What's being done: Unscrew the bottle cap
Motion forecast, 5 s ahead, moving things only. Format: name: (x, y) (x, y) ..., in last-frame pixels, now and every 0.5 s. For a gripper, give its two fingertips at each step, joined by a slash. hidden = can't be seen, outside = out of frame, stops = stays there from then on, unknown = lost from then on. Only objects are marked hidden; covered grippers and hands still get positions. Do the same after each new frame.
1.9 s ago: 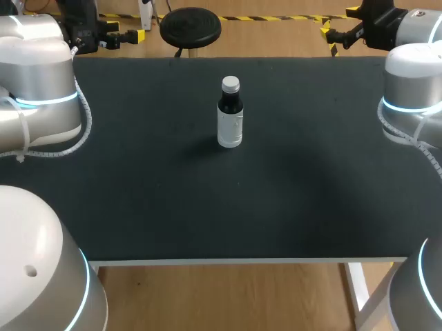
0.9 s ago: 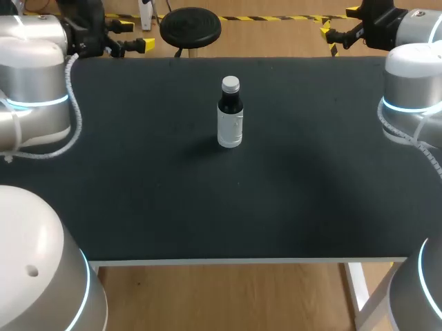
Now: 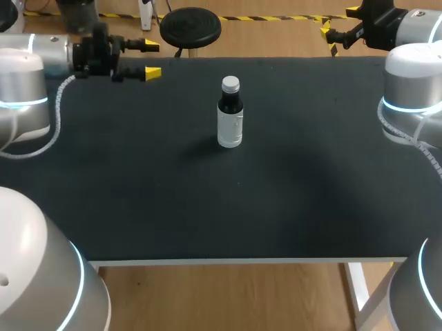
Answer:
robot's left gripper: (160, 48)/(161, 69) (178, 63)/(174, 84) (192, 72)/(188, 93) (206, 79)/(202, 99) (220, 83)/(214, 104) (232, 84)/(225, 104) (237, 86)/(229, 106) (242, 88)/(233, 107) (240, 86)/(231, 106) (241, 87)/(231, 107) (239, 92)/(234, 102)

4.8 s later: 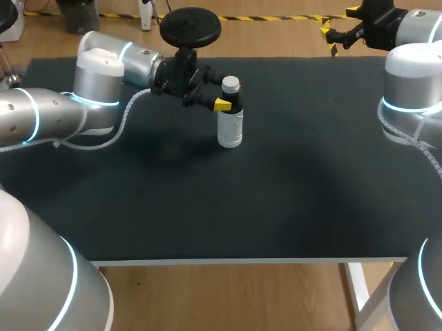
dark bottle with white label: (230, 116) (227, 111) (224, 110) stops
white bottle cap: (231, 84) (228, 80) (225, 77) stops
robot's left gripper: (240, 89)/(232, 105) (237, 88)/(233, 97) (231, 83)/(228, 92) stops
robot's right gripper: (320, 30)/(343, 13) (320, 30)/(343, 13) (320, 30)/(343, 13) (320, 30)/(343, 13) (320, 30)/(343, 13) (320, 30)/(343, 13) (319, 31)/(341, 13) (302, 40)/(314, 20) (285, 51)/(291, 31) (273, 60)/(276, 41) (273, 60)/(276, 41)

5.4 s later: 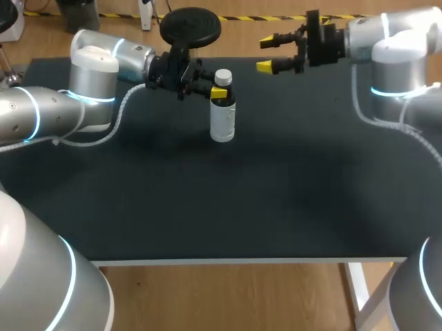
robot's right gripper: (256, 66)/(258, 46) (235, 78)/(237, 58) (225, 80)/(227, 59) (219, 83)/(220, 63) (216, 82)/(217, 62) (215, 82)/(219, 62) (212, 83)/(221, 63) (209, 83)/(221, 63) (206, 83)/(219, 63) (207, 84)/(222, 65) (208, 85)/(221, 67)

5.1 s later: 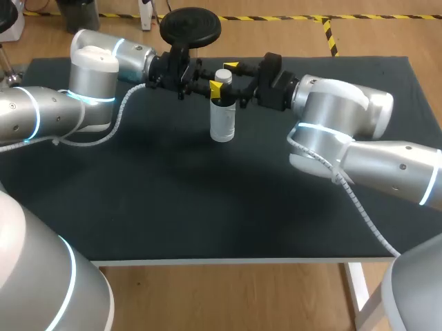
white bottle cap: (223, 77) (223, 77) (222, 77) (222, 77) (222, 76) (222, 75) (220, 75) (219, 74) (221, 70) (246, 77) (278, 86)
robot's right gripper: (208, 83)/(220, 68) (210, 81)/(219, 68) (212, 78)/(218, 70) (213, 78)/(217, 69) (217, 77)/(216, 68) (218, 79)/(213, 71) (218, 80)/(210, 72) (218, 79)/(209, 71) (219, 75)/(210, 67) (244, 72)/(234, 65) (277, 90)/(270, 84)

